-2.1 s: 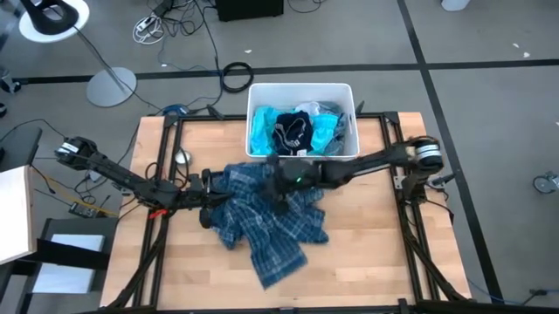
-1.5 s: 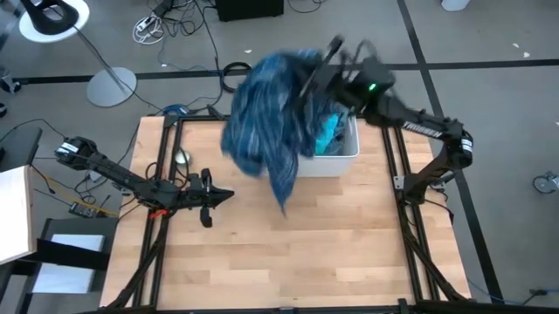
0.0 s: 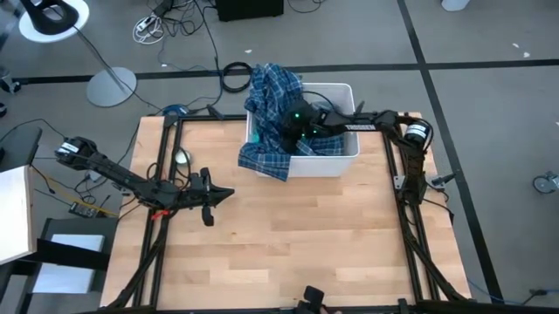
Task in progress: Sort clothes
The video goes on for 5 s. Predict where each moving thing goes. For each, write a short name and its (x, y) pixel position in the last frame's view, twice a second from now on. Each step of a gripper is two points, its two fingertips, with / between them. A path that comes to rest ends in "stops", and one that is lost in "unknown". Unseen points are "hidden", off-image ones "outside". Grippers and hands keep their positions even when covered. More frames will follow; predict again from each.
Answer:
blue plaid garment: (285, 127) (290, 128) (291, 128) (296, 134) (300, 134) (300, 134) (304, 137) (307, 139) stops
white plastic bin: (302, 130) (308, 131) (309, 132) (313, 132) (317, 133) (318, 133) stops
robot's right gripper: (280, 141)/(283, 134) (289, 121)/(293, 111) (270, 101)/(275, 93) (280, 134)/(284, 128) (278, 122)/(282, 115) (276, 82)/(281, 75) (283, 117)/(286, 111) (292, 129)/(295, 125) (298, 118)/(301, 114) (306, 98)/(310, 92) (296, 124)/(300, 120)

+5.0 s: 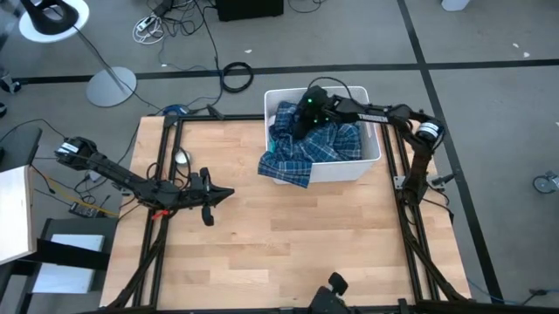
blue plaid garment: (307, 143) (307, 142) (307, 142) (309, 140) (314, 135) (317, 133) (317, 133) (317, 132) (317, 132) (321, 126) (321, 127)
white plastic bin: (321, 134) (321, 134) (321, 134) (323, 133) (330, 131) stops
robot's right gripper: (296, 125)/(299, 122) (296, 116)/(300, 112) (293, 118)/(296, 113) (287, 148)/(288, 143) (295, 139)/(297, 133) (296, 123)/(299, 117) (298, 152)/(299, 146) (297, 162)/(297, 156) (297, 155)/(297, 155) (310, 123)/(310, 123) (314, 133)/(314, 133)

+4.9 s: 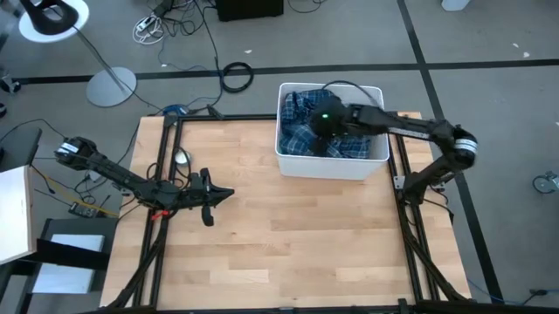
blue plaid garment: (321, 126) (321, 128) (321, 126) (322, 127) (324, 128) (326, 128) (327, 129) (321, 128) (316, 127) (308, 128) (299, 129)
white plastic bin: (332, 131) (332, 131) (332, 131) (332, 131) (334, 132) (336, 133) (337, 133) (331, 133) (325, 133) (315, 134) (305, 134)
robot's left gripper: (234, 191)/(234, 192) (234, 192)/(234, 192) (234, 191)/(234, 191) (234, 191)/(234, 192) (233, 183)/(233, 183) (222, 176)/(222, 177) (218, 177)/(218, 178) stops
robot's right gripper: (314, 132)/(314, 132) (305, 140)/(310, 135) (310, 130)/(316, 124) (334, 134)/(338, 126) (350, 170)/(352, 161) (362, 176)/(362, 167) (369, 169)/(368, 159) (395, 151)/(401, 145) (380, 165)/(386, 158) (365, 156)/(372, 149) (350, 168)/(355, 161)

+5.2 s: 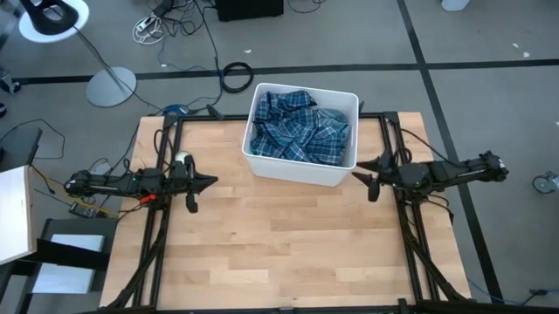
robot's left gripper: (218, 179)/(218, 179) (218, 180)/(218, 180) (218, 182)/(218, 182) (219, 186)/(219, 186) stops
robot's right gripper: (352, 173)/(355, 164) (353, 177)/(355, 168) (352, 183)/(353, 173) (352, 185)/(352, 174) (352, 185)/(352, 175) (353, 187)/(352, 176) (353, 187)/(352, 177) (350, 194)/(347, 183) (346, 176)/(347, 165) stops

